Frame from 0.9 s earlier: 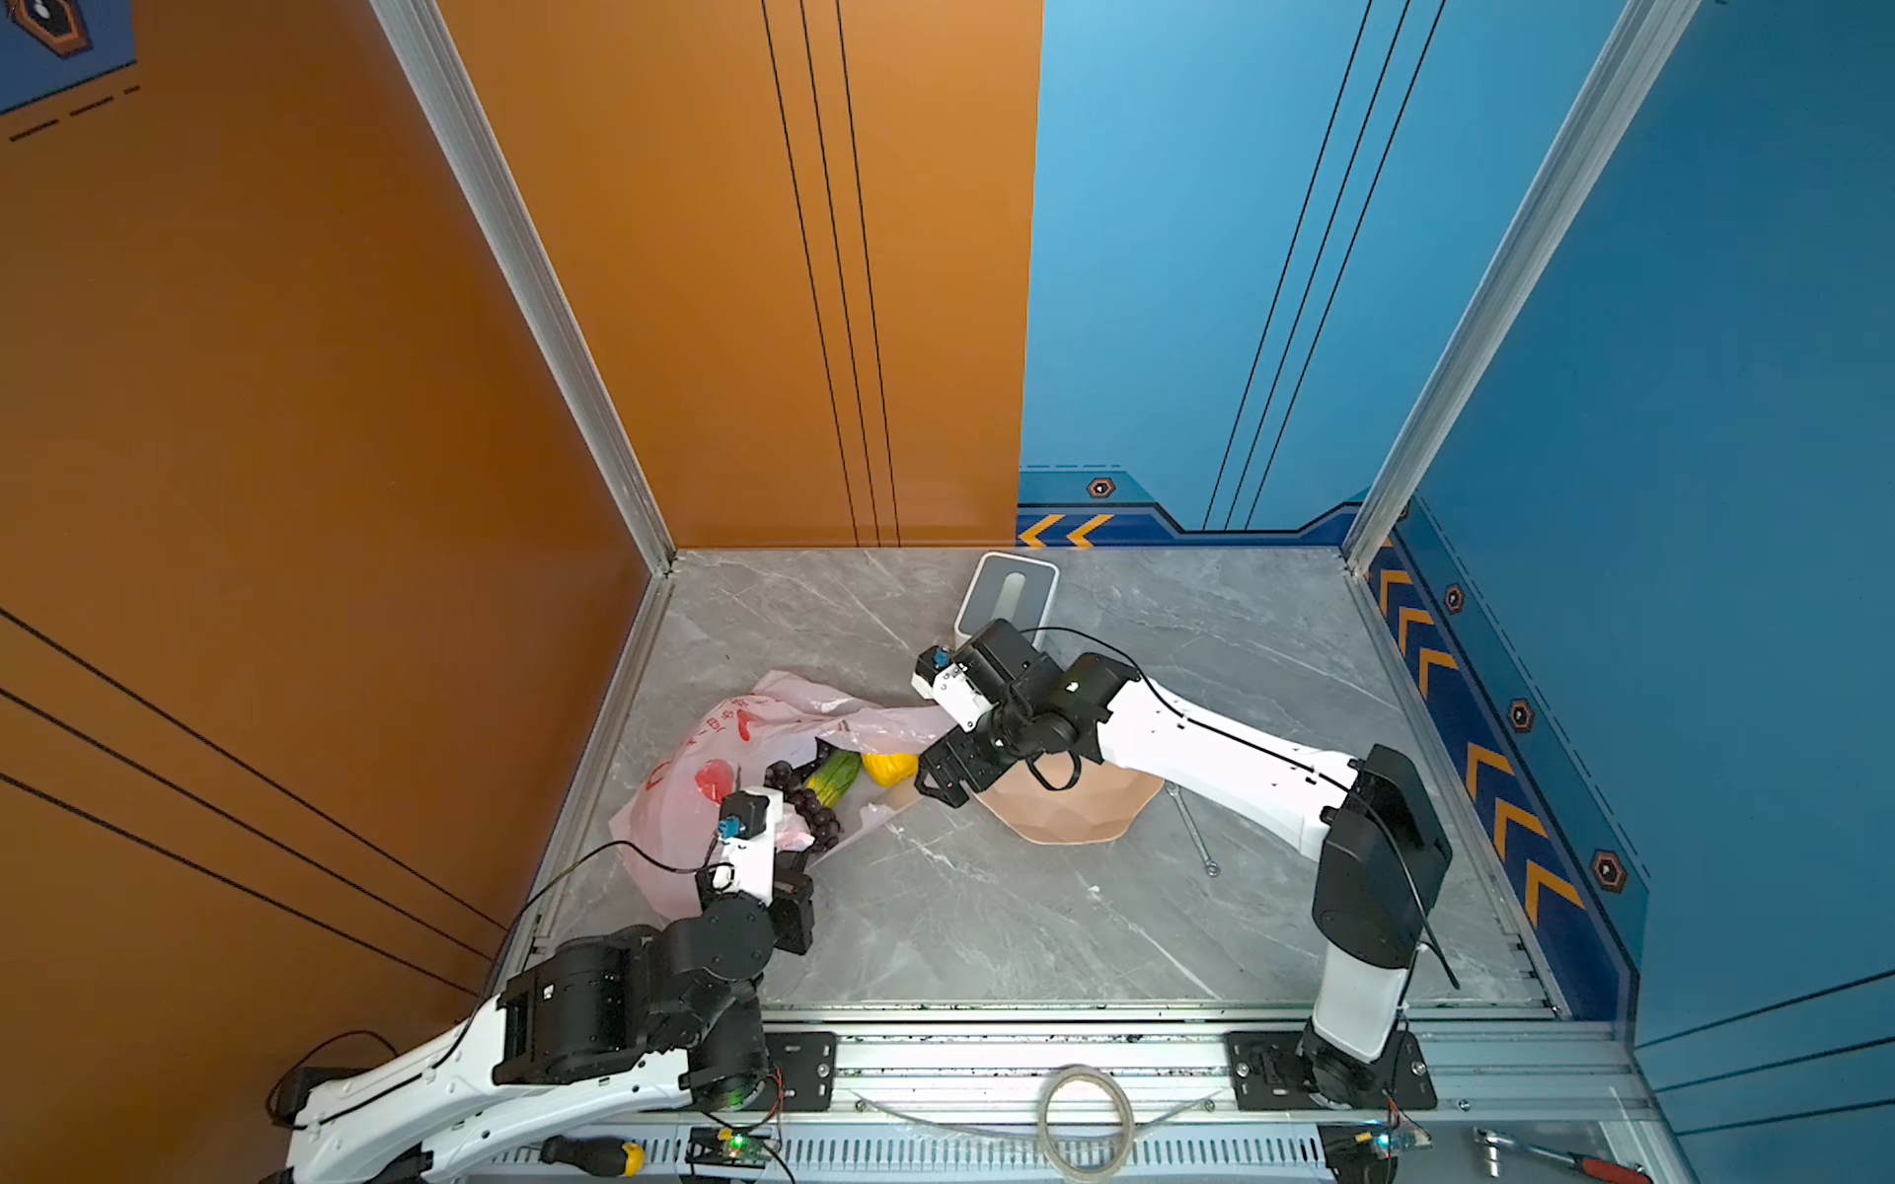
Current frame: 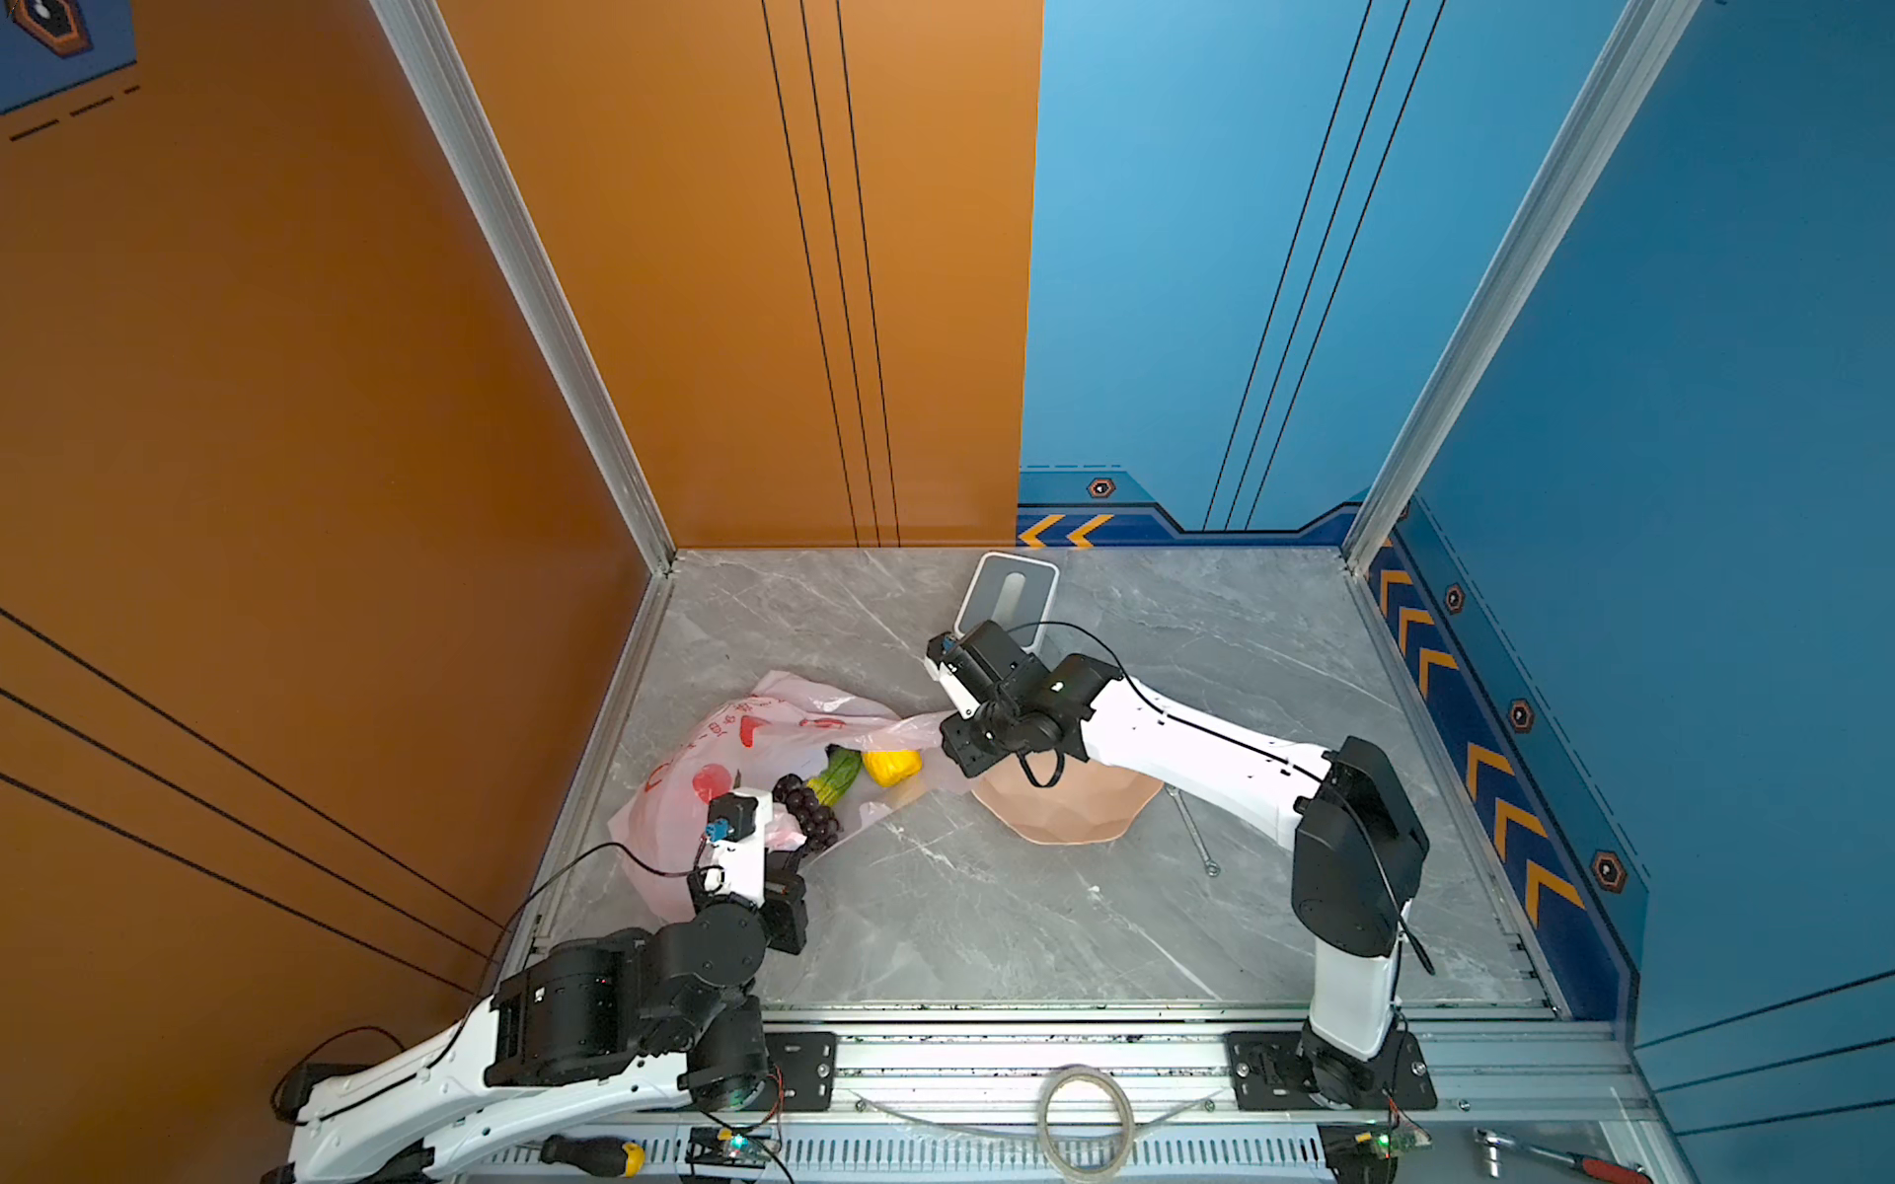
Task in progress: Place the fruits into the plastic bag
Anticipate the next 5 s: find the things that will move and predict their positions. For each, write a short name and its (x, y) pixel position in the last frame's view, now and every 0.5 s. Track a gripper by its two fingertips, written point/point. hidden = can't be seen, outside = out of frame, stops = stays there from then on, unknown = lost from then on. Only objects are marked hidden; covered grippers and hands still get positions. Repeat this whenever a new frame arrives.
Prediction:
pink plastic bag: (764, 778) (794, 762) (801, 742) (795, 721) (836, 702) (849, 694) (864, 704) (856, 717) (849, 726) stops
yellow fruit: (888, 767) (871, 748) (848, 734) (820, 724) (819, 680) (818, 674) (822, 684) (823, 701) hidden hidden hidden
dark grape bunch: (805, 808) (801, 800) hidden hidden (856, 687) (860, 687) (866, 684) (870, 684) stops
green-yellow elongated fruit: (835, 776) (837, 790) hidden hidden (859, 734) (856, 744) (877, 741) stops
robot's left gripper: (804, 837)/(805, 837) (768, 812)/(769, 812) (772, 721)/(773, 721) (764, 658)/(764, 658) (813, 698)/(814, 698) (830, 731)/(831, 731) (804, 746)/(845, 742) (772, 767)/(849, 759) (681, 783)/(772, 770) (663, 783)/(756, 767) (664, 754)/(753, 736)
robot's right gripper: (948, 747)/(969, 734) (925, 690)/(927, 689) (831, 574)/(833, 573) (818, 547)/(819, 547) (862, 584)/(864, 584) (877, 589)/(880, 588) (871, 632)/(907, 624) (927, 626)/(988, 612) (1143, 599)/(1218, 607) (1224, 699)/(1303, 707) (1236, 709)/(1312, 716)

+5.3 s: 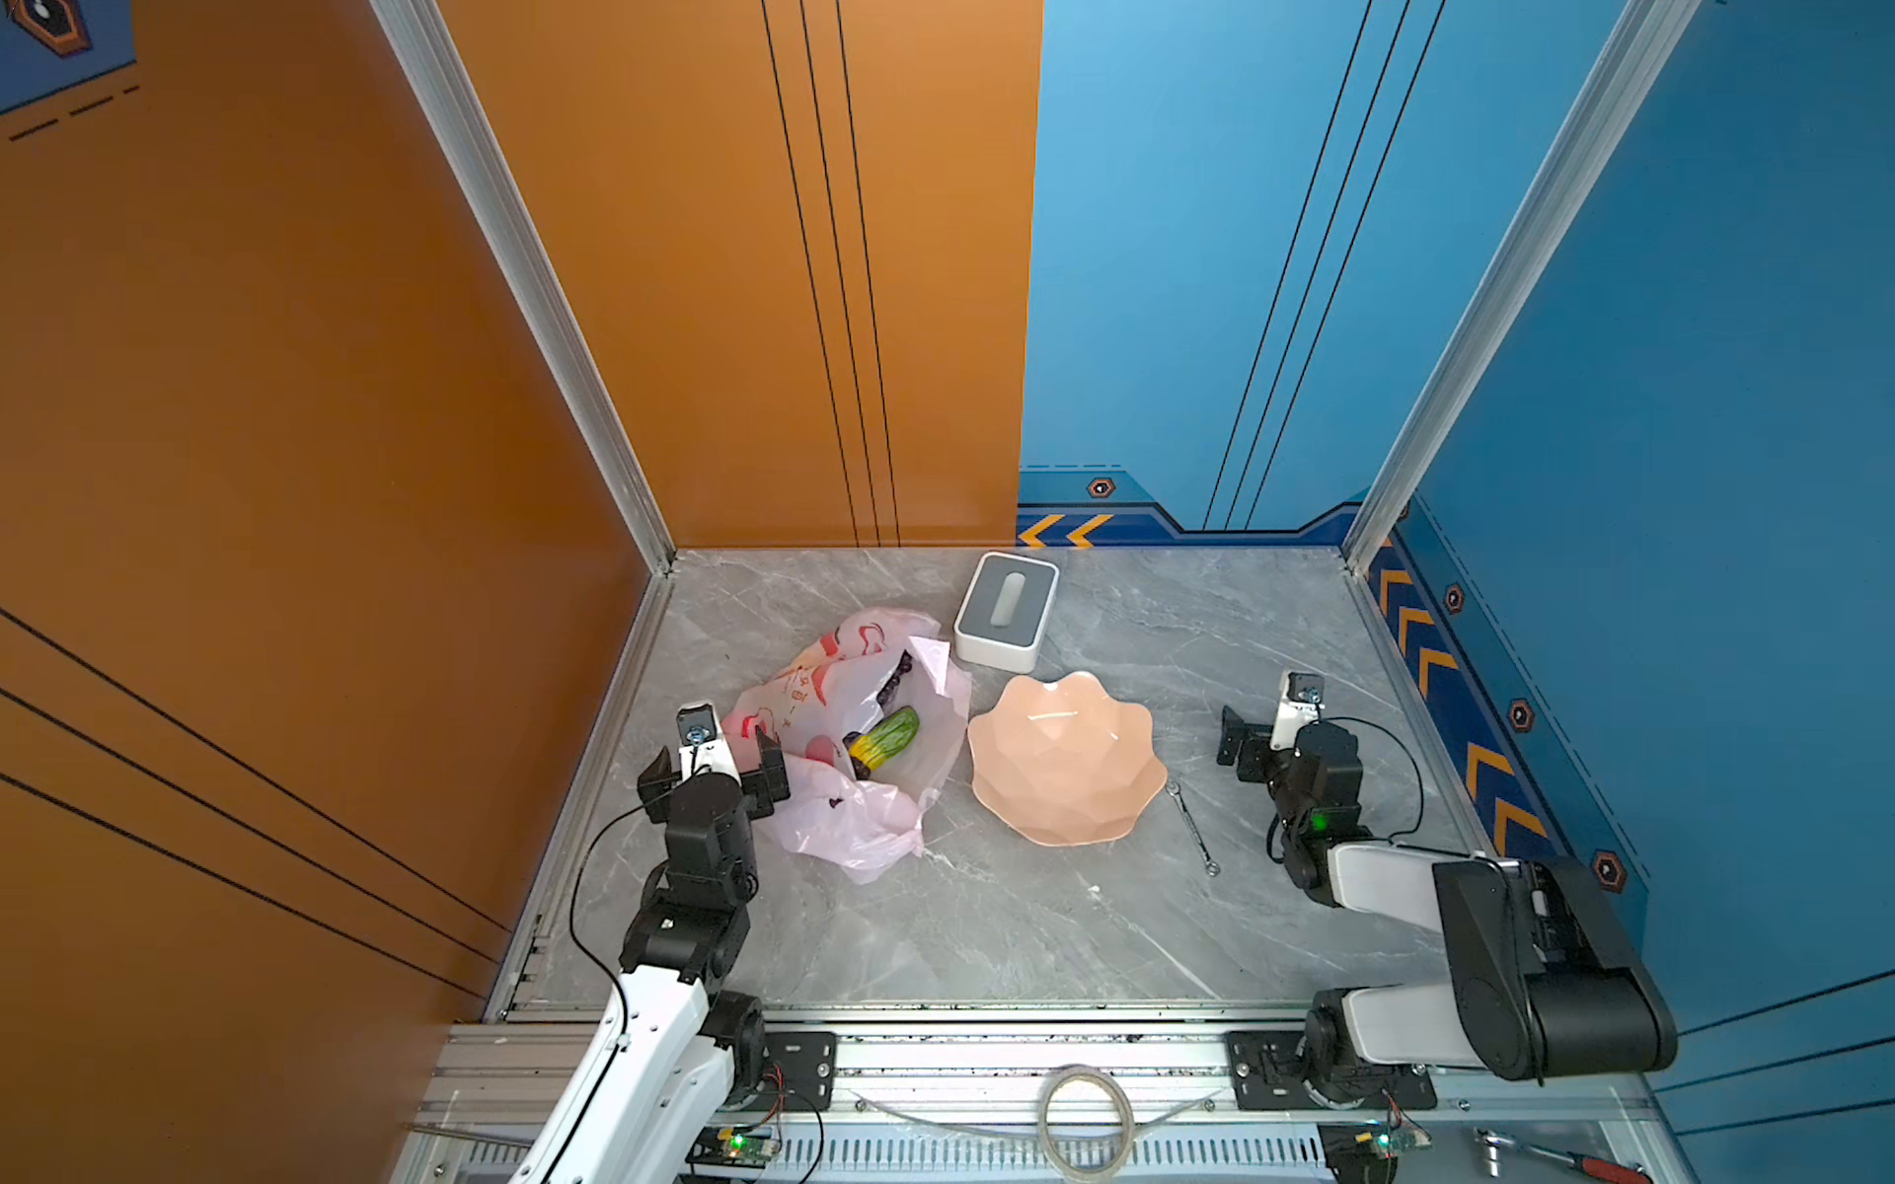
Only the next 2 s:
robot's left gripper: (671, 750)/(756, 732) (685, 744)/(762, 728) (717, 726)/(788, 715) stops

